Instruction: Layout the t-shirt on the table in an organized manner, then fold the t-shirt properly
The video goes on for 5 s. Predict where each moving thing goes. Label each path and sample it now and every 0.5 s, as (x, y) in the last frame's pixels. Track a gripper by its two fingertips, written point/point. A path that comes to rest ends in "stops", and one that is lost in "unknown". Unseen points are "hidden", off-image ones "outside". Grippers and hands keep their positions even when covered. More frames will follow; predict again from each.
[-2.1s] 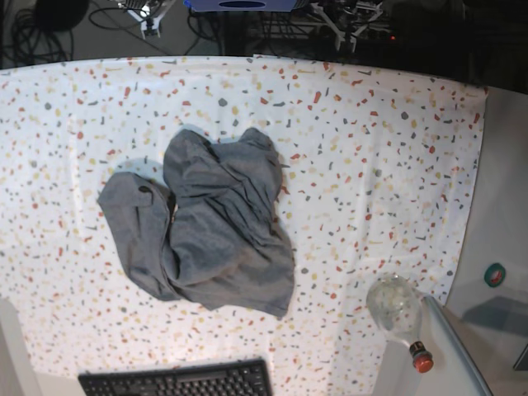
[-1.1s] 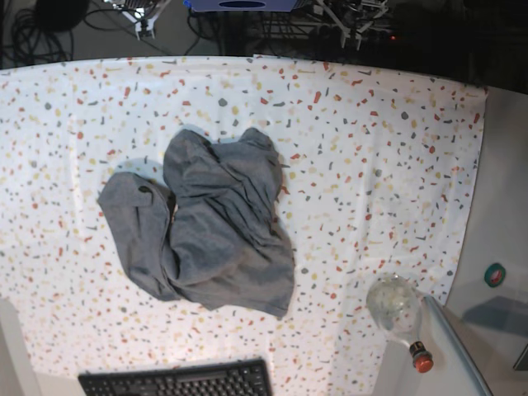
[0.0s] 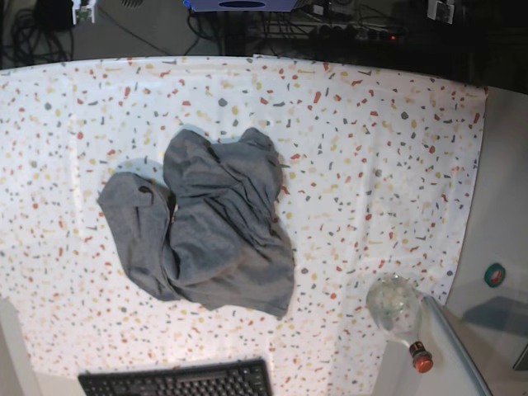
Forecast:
grey t-shirt: (206, 227) (206, 227) (206, 227) (206, 227) (206, 227) (208, 227) (210, 231) (211, 228) (214, 241) stops
robot's left gripper: (409, 7)/(409, 7) (418, 97)/(418, 97) (422, 127)/(406, 128) (421, 133)/(406, 134) (421, 134)/(406, 134) (356, 144)/(354, 144) (274, 177)/(274, 177) (262, 143)/(262, 143) (379, 171)/(379, 171) (461, 142)/(442, 148) (483, 137)/(467, 145)
robot's right gripper: outside (123, 121)/(100, 120) (141, 189)/(112, 194) (166, 190)/(136, 197) (154, 185)/(126, 195) (143, 205)/(141, 205) (77, 247)/(75, 247) (99, 337)/(97, 337) (203, 385)/(170, 394) (216, 208)/(183, 222) (260, 162)/(231, 181)

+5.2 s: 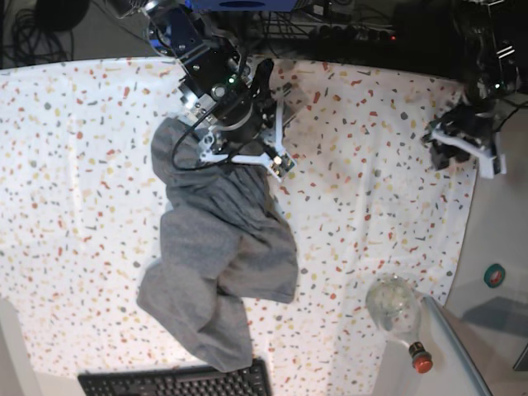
grey t-shirt: (216, 241) (216, 241) (218, 241) (222, 240) (227, 240) (246, 222) (254, 207) (252, 205) (238, 214) (191, 285) (139, 370)
robot's left gripper: (457, 158)/(439, 165) (339, 245)/(322, 253) (270, 251)/(251, 258) (293, 287)/(291, 288) (309, 314)/(308, 315) (351, 177)/(350, 177) (357, 163)/(356, 164) (357, 163)/(356, 164) (370, 220)/(369, 221) (344, 325)/(343, 326) outside
robot's right gripper: (276, 147)/(248, 168) (271, 126)/(244, 146) (273, 125)/(246, 146) (192, 151)/(190, 152) (93, 192)/(91, 193) (148, 171)/(113, 185) (161, 217)/(127, 221) (165, 213)/(135, 215) (107, 241)/(106, 241) (33, 327)/(32, 327) outside

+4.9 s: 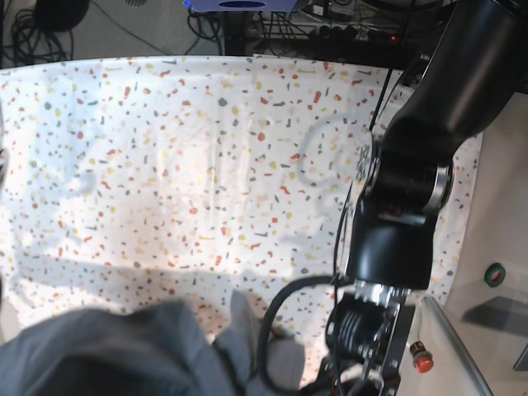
grey t-shirt: (140, 371) (147, 341) (194, 228) (209, 204) (210, 200) (210, 200) (210, 200) (209, 197) (209, 187) (212, 184) (208, 191)
robot's left gripper: outside (273, 271)/(272, 271) (305, 163)/(304, 163) (335, 143)/(308, 154) (388, 132)/(369, 154) (382, 144)/(362, 160) (376, 161)/(349, 181) (346, 158)/(345, 158) (379, 157)/(379, 157) (383, 150)/(382, 150) (420, 229)/(420, 230)
robot's right gripper: outside outside (45, 149)/(44, 149) (62, 148)/(35, 144) (59, 225)/(34, 221) (82, 218)/(54, 216) (86, 212)/(58, 211) (86, 197)/(85, 197) (56, 165)/(54, 165) (23, 142)/(21, 142) outside

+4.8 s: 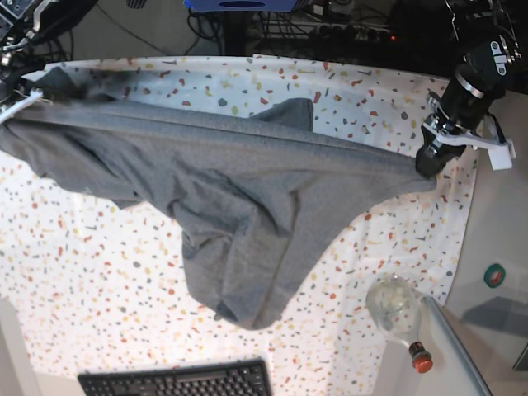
grey t-shirt: (214, 181) (198, 206) (153, 289) (153, 283) (153, 275) (152, 258) (150, 241) (140, 225) (169, 206) (161, 216) (161, 216)
robot's left gripper: (426, 173)/(425, 173) (364, 313)/(364, 314) outside (334, 348)/(295, 356) (408, 165)/(378, 179) (395, 176)/(363, 189) (341, 224)/(305, 230) (312, 247)/(277, 257) (351, 223)/(350, 223) (305, 266)/(304, 267) (329, 267)/(298, 281)
robot's right gripper: outside outside outside (21, 239)/outside (75, 218)/(53, 210) (85, 198)/(83, 197) (67, 144)/(65, 144) (53, 140)/(51, 140) (50, 153)/(48, 154) (29, 201)/(28, 201) (32, 191)/(31, 191)

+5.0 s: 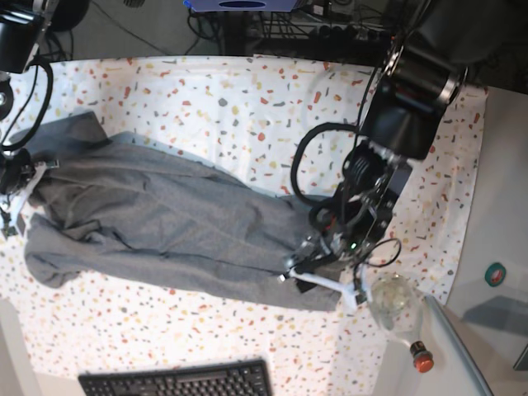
grey t-shirt: (161, 216) (161, 216) (161, 216) (169, 213) (155, 224) (157, 359) (128, 342) (155, 231) (155, 224) stops
robot's left gripper: (329, 267)/(298, 281) (369, 199)/(341, 213) (350, 206)/(316, 218) (334, 201)/(333, 202) (327, 295)/(326, 296) outside (318, 383)/(317, 384) (337, 174)/(336, 174) (342, 142)/(340, 142) stops
robot's right gripper: (32, 191)/(31, 191) (35, 192)/(33, 192) (36, 188)/(34, 188) (42, 174)/(41, 174) (14, 225)/(12, 225) outside outside (37, 173)/(35, 173) (25, 159)/(23, 159) (3, 135)/outside (29, 112)/(8, 108)

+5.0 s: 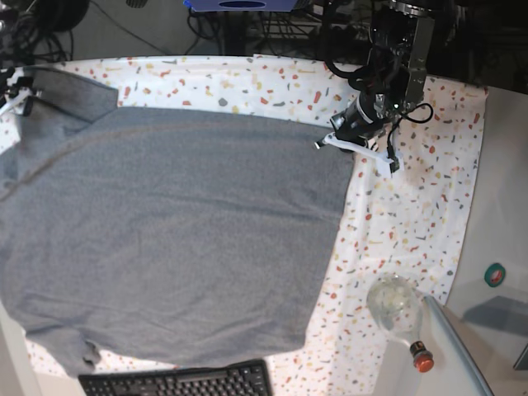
grey t-shirt: (157, 221) (158, 216) (175, 211) (195, 209) (206, 210) (206, 210) (206, 210) (205, 208) stops
robot's left gripper: (342, 146)/(341, 146) (343, 140)/(342, 141) (356, 112)/(355, 112) (371, 100)/(370, 101) (370, 101)/(369, 102) (374, 108)/(373, 109) (372, 117)/(371, 118) (373, 117)/(372, 118) (374, 118)/(373, 118) stops
robot's right gripper: (29, 112)/(8, 108) (9, 170)/(8, 170) (73, 211)/(73, 211) (128, 219)/(128, 219) (171, 247)/(171, 247) (66, 198)/(48, 202) (97, 129)/(97, 129) (109, 108)/(109, 108) (62, 134)/(62, 134) (53, 109)/(24, 100) (65, 114)/(39, 102)

